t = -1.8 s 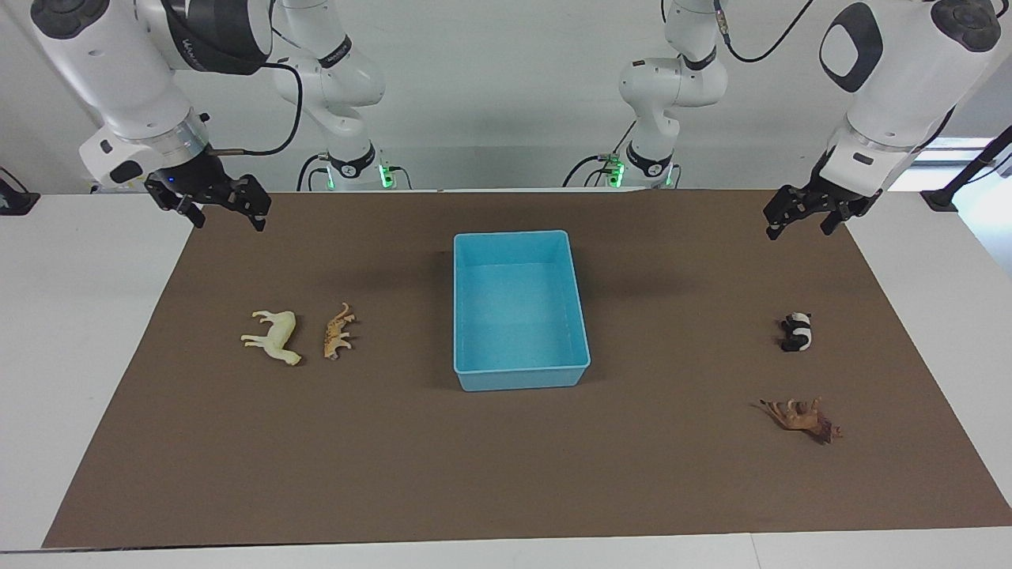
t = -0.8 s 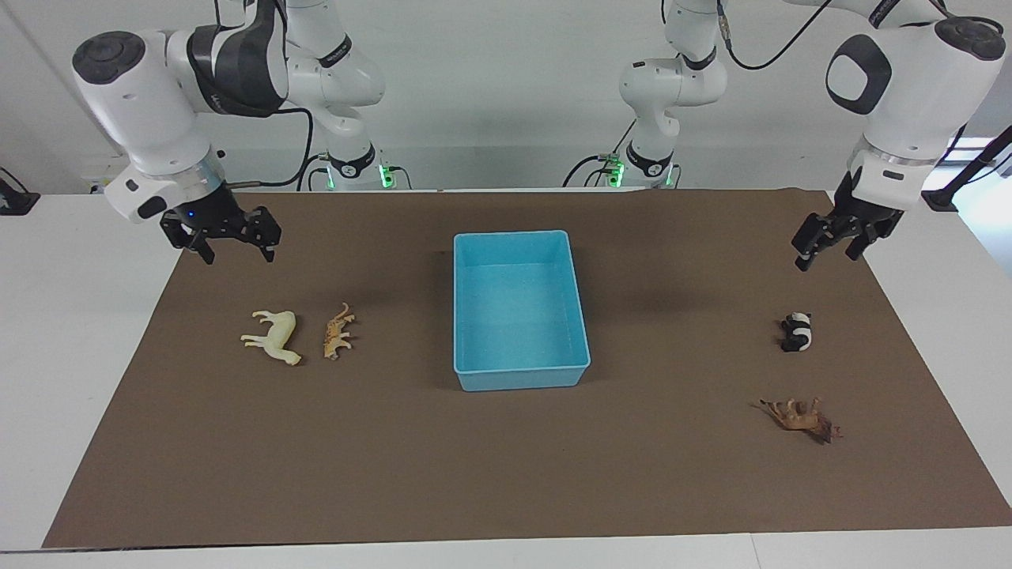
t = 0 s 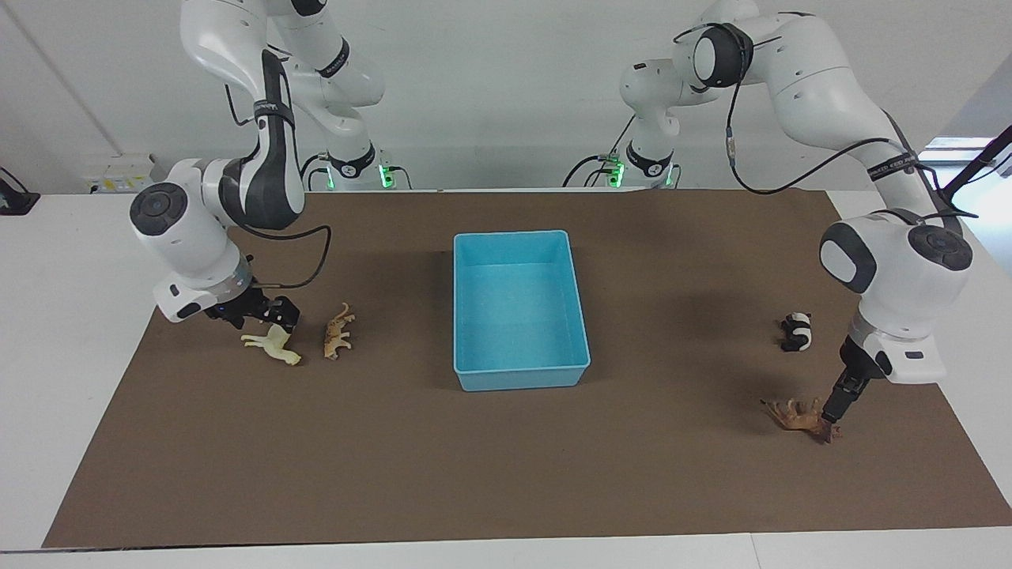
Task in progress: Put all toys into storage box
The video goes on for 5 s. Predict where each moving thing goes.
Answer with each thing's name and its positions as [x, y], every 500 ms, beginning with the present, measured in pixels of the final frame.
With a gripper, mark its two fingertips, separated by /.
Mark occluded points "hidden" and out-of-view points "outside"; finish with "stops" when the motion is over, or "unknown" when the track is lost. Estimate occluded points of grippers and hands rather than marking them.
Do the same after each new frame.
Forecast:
cream toy horse: [275, 337] [275, 337] [275, 337] [275, 337] [266, 337] [263, 332] [308, 327] [358, 321] [441, 320] [521, 323] [516, 337]
brown toy lion: [802, 420] [802, 420] [802, 420] [802, 418] [792, 412] [690, 376] [559, 351] [513, 330] [508, 325] stops
robot's left gripper: [831, 418]/[851, 387] [830, 433]/[830, 396] [814, 432]/[814, 396] [806, 433]/[807, 401] [801, 428]/[802, 404] [709, 403]/[718, 377] [539, 339]/[559, 317] [609, 324]/[636, 294] [798, 320]/[836, 303] [795, 328]/[837, 321] [779, 342]/[820, 336]
robot's right gripper: [242, 326]/[289, 330] [249, 325]/[291, 333] [256, 320]/[296, 328] [257, 322]/[297, 330] [261, 327]/[287, 332] [257, 319]/[278, 322] [315, 312]/[337, 316] [348, 311]/[368, 315] [494, 283]/[514, 287] [516, 314]/[537, 318] [462, 323]/[508, 332]

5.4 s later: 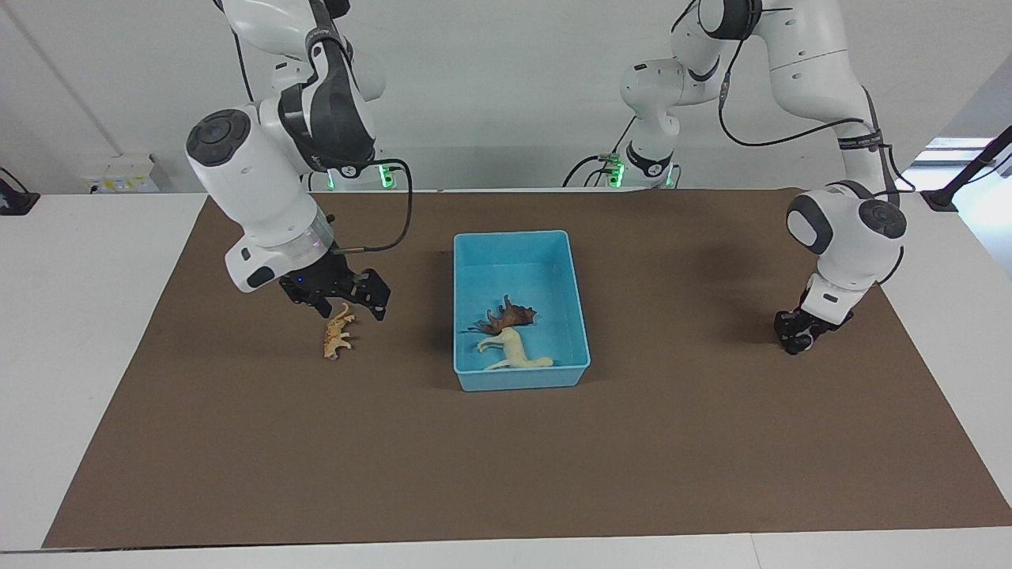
orange toy tiger: [337, 332] [337, 332] [337, 332] [337, 332] [337, 332] [337, 332] [335, 333] [353, 321] [435, 300] [507, 307] [517, 345]
toy panda: [794, 332] [784, 330] [608, 306] [562, 321] [534, 329] [549, 314] stops
robot's left gripper: [784, 344]/[810, 341] [779, 346]/[795, 342] [610, 325]/[626, 316] [525, 312]/[553, 299] [627, 306]/[662, 284] [801, 245]/[837, 229] [808, 226]/[857, 217] [803, 229]/[852, 220] [798, 230]/[847, 222] [793, 232]/[842, 225] [789, 233]/[838, 227]
robot's right gripper: [332, 315]/[382, 318] [298, 325]/[346, 323] [305, 325]/[350, 323] [311, 330]/[354, 328] [316, 336]/[358, 335] [319, 337]/[359, 335] [331, 338]/[345, 338] [322, 330]/[339, 330] [434, 293]/[453, 293] [502, 309]/[520, 307] [473, 298]/[517, 296]

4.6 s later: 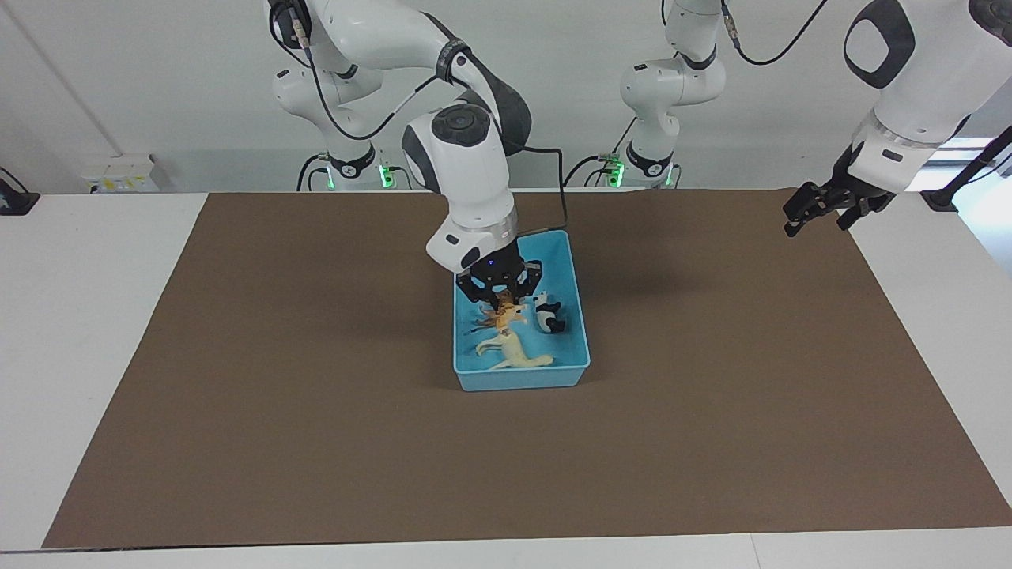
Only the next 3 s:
orange toy tiger: [508, 311] [519, 351] stops
robot's right gripper: [498, 312]/[515, 311] [466, 296]/[514, 294] [313, 284]/[370, 280] [248, 264]/[304, 263] [250, 255]/[305, 255] [226, 254]/[282, 255] [224, 253]/[280, 255]

